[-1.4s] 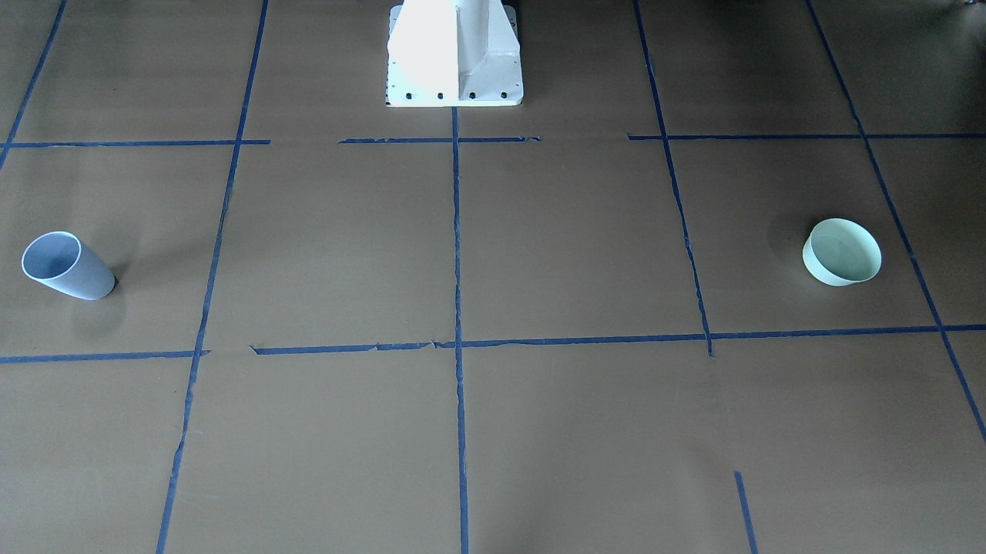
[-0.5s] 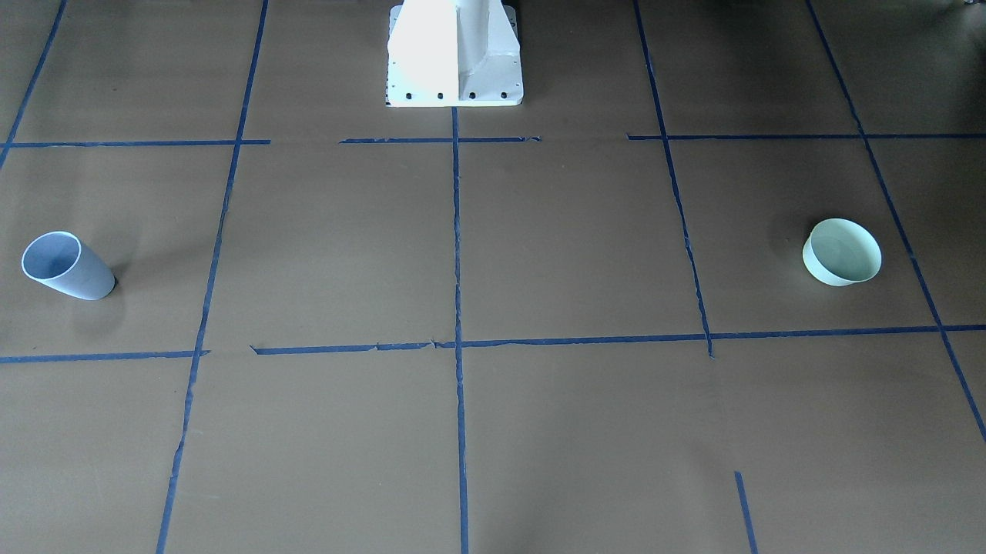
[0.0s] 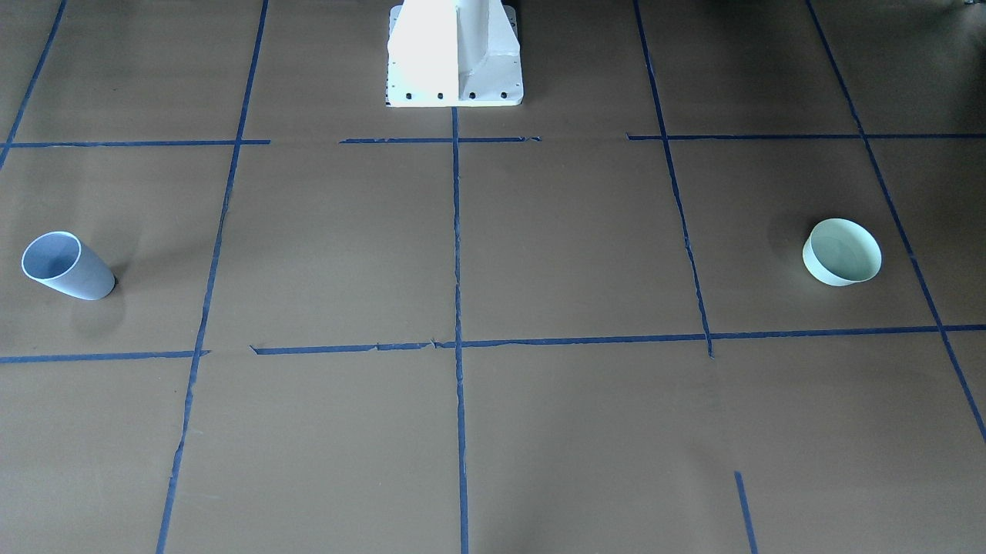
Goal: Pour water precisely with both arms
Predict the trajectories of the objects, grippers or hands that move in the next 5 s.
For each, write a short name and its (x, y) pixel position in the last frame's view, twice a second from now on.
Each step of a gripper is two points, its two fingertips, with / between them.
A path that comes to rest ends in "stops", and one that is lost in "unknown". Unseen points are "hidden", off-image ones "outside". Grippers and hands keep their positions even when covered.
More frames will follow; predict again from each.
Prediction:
mint green bowl: (841, 252) (841, 252) (841, 252) (841, 252) (841, 252) (841, 252) (841, 252) (841, 252) (841, 252) (814, 251) (766, 250)
robot's left gripper: outside outside outside outside/(979, 134) outside/(951, 178) (954, 214)/(906, 217) (909, 243)/(863, 245) (891, 247)/(848, 249) (874, 250)/(856, 251) (858, 251)/(856, 251) (807, 253)/(805, 253)

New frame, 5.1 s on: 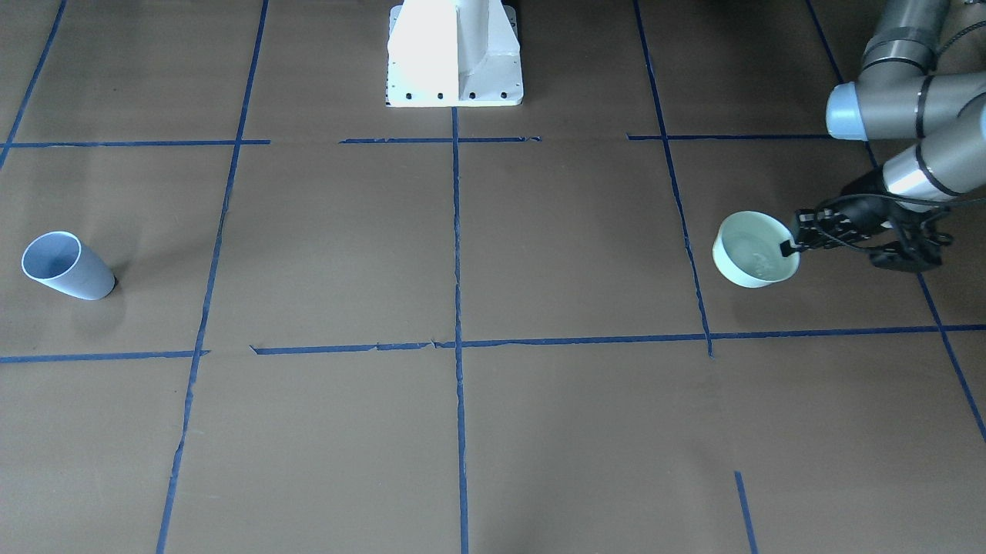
mint green bowl: (756, 249) (638, 246) (519, 242) (480, 255) (461, 263) (452, 262) stops
robot's left gripper: (785, 253)/(784, 253) (642, 242)/(641, 242) (546, 242)/(544, 242) (499, 264)/(498, 264) (484, 263)/(482, 263) (496, 260)/(463, 259) (516, 249)/(462, 246) (583, 229)/(529, 226) (658, 217)/(605, 212) (699, 208)/(646, 203) (737, 201)/(684, 195)
robot's right gripper: outside outside outside outside outside outside outside (19, 194)/outside (57, 193)/outside (87, 206)/(23, 206) (102, 218)/(40, 215)

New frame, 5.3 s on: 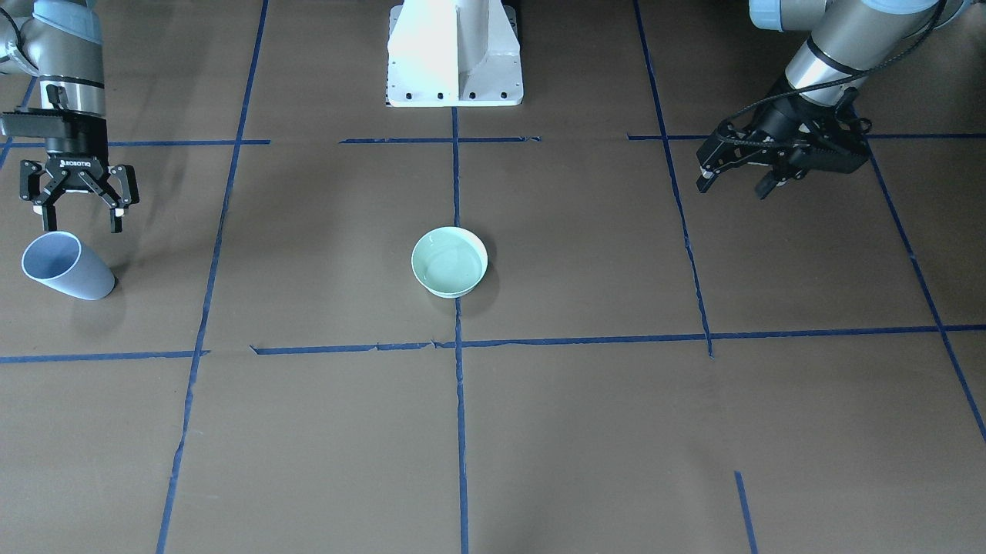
light blue cup: (68, 266) (68, 266) (68, 266) (67, 268) (66, 270) (64, 271) (65, 274) (70, 278) (88, 279) (144, 268) (200, 257)
robot's left gripper: (753, 196)/(699, 191) (757, 195)/(703, 189) (757, 195)/(704, 189) (757, 195)/(704, 190) (757, 195)/(704, 190) (758, 196)/(705, 190) (762, 196)/(709, 190) (766, 192)/(713, 187) (769, 190)/(715, 185) (785, 189)/(730, 184) (806, 189)/(751, 183)
robot's right gripper: (113, 230)/(52, 228) (119, 243)/(58, 243) (122, 249)/(60, 249) (113, 257)/(51, 256) (110, 270)/(48, 268) (105, 278)/(43, 275) (97, 282)/(34, 278) (98, 290)/(45, 288) (110, 297)/(54, 295) (146, 299)/(86, 299) (211, 287)/(150, 287)

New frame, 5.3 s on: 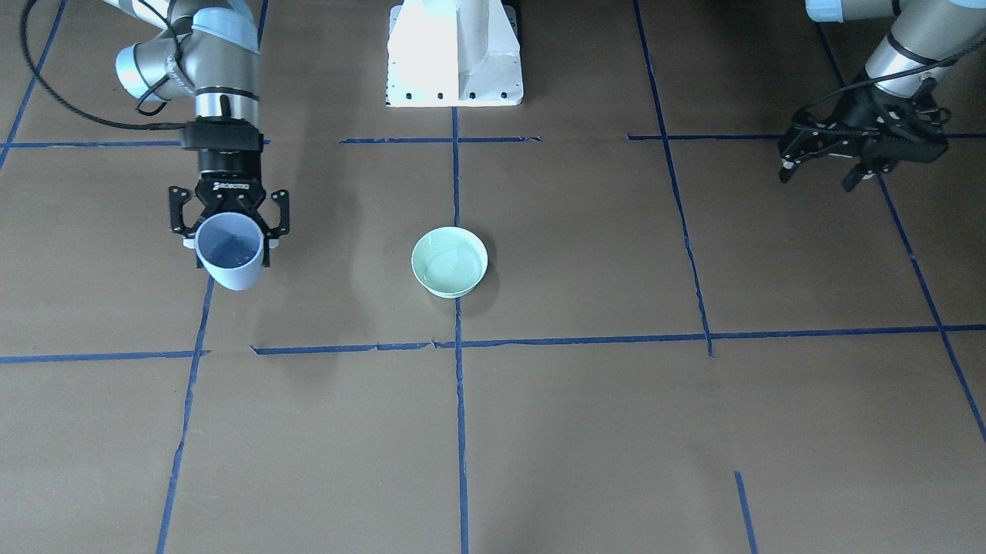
light blue cup: (231, 251) (285, 238) (329, 235) (367, 235) (378, 243) (390, 250) (393, 251) (393, 250) (393, 248) (370, 244) (328, 238)
robot's left gripper: (839, 188)/(781, 180) (886, 177)/(827, 167) (895, 172)/(836, 162) stops
robot's right gripper: (260, 268)/(201, 269) (344, 245)/(291, 244) (372, 244)/(326, 240) (393, 251)/(354, 245) (401, 250)/(369, 244) (406, 262)/(381, 256) (401, 267)/(379, 261) (396, 266)/(376, 260) (402, 264)/(378, 256) (412, 260)/(376, 253) (382, 253)/(334, 248)

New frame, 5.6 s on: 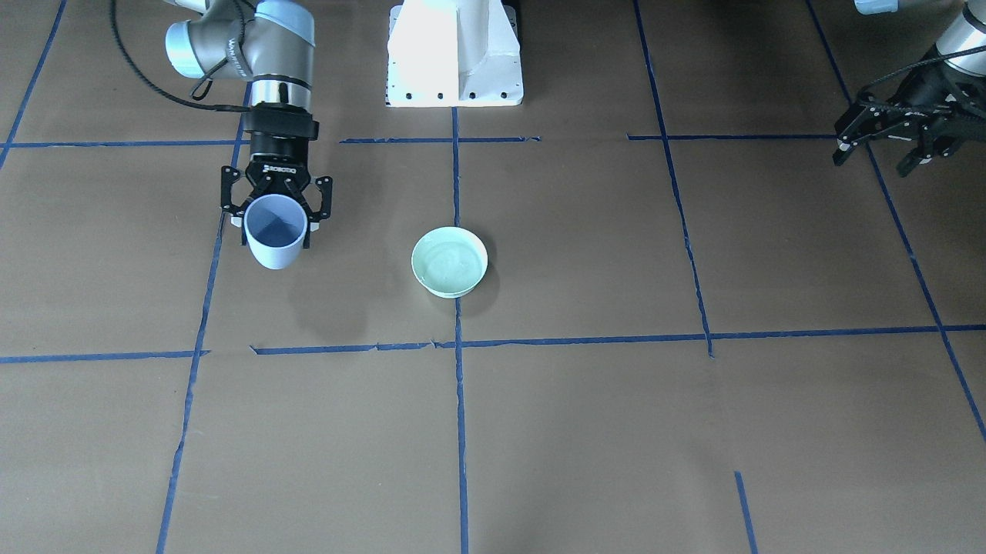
light blue cup: (276, 231) (213, 234) (158, 241) (107, 250) (64, 259) stops
robot's right gripper: (305, 248)/(250, 245) (240, 250)/(184, 249) (174, 257)/(120, 257) (113, 270)/(61, 271) (94, 271)/(42, 272) (94, 272)/(42, 272) (102, 267)/(41, 269) (95, 257)/(33, 259) (92, 242)/(30, 246) (82, 217)/(20, 223) (63, 203)/(2, 213)

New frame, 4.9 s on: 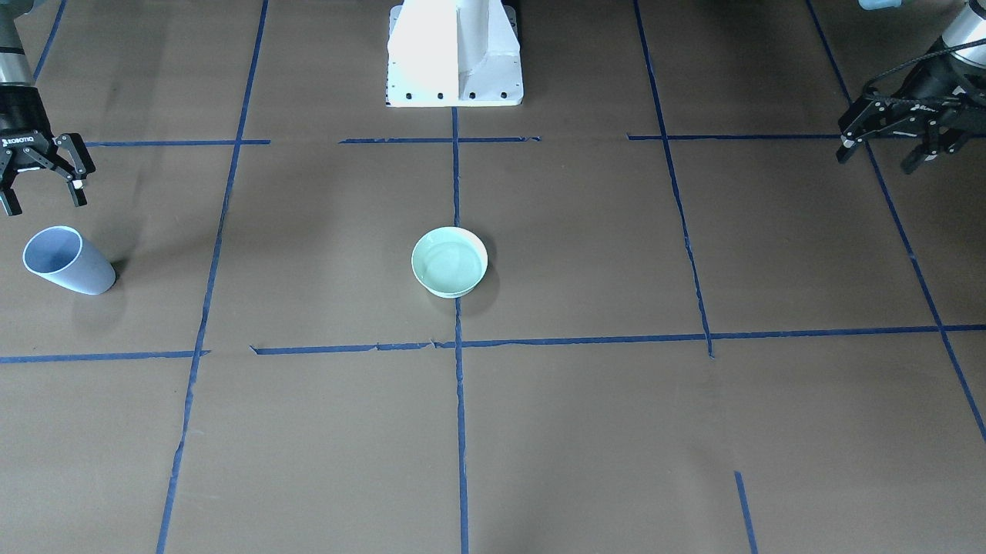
mint green bowl: (450, 262) (450, 262) (450, 262) (450, 262) (450, 262) (450, 262) (450, 262) (450, 262) (484, 258) (539, 252) (587, 246)
robot's left gripper: (900, 170)/(840, 161) (896, 172)/(837, 165) (800, 187)/(746, 183) (657, 203)/(603, 201) (574, 232)/(523, 234) (528, 246)/(482, 249) (506, 251)/(468, 255) (489, 254)/(473, 256) (485, 258)/(484, 258) (544, 254)/(543, 254) (632, 245)/(630, 245)
robot's right gripper: (71, 205)/(11, 214) (23, 199)/outside outside outside outside outside outside outside outside stops

